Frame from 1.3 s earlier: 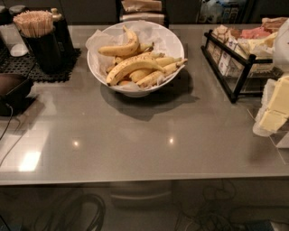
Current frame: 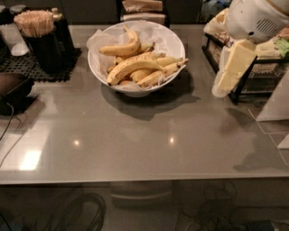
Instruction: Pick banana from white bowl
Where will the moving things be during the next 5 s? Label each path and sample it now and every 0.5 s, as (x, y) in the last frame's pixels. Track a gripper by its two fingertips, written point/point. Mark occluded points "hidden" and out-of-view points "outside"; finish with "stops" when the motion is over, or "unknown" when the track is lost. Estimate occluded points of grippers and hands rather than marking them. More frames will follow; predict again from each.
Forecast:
robot gripper: (218, 94)/(206, 30) (196, 83)/(183, 28) (188, 80)/(175, 27) (180, 82)/(167, 32) (171, 85)/(159, 37) (164, 85)/(153, 43) (159, 81)/(151, 50) (154, 78)/(149, 56) (150, 74)/(146, 53) (147, 70)/(142, 44) (143, 70)/(138, 46)

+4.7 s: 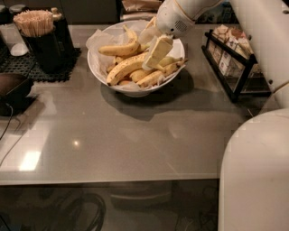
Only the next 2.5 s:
robot gripper: (146, 68)/(140, 41) (141, 72)/(137, 48) (135, 80)/(134, 54) (133, 77)/(134, 59) (137, 73)/(136, 58) (140, 71)/(138, 56)

